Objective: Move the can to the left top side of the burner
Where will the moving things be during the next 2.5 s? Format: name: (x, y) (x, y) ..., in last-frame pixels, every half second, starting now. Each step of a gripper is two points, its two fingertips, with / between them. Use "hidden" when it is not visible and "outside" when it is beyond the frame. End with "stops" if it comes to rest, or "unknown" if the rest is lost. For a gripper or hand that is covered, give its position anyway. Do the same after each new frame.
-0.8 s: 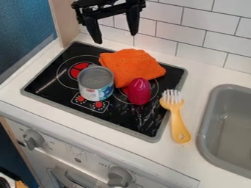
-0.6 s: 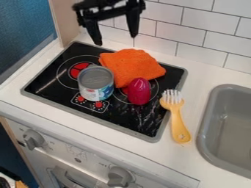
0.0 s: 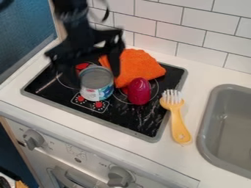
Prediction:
tin can: (96, 83) (96, 83) (96, 82) (91, 74) (81, 60) (73, 49)
black robot gripper: (76, 89)/(117, 77) (77, 109)/(112, 99) (83, 103)/(116, 93) (81, 91)/(111, 80) (73, 76)/(100, 65) (67, 64)/(92, 52)

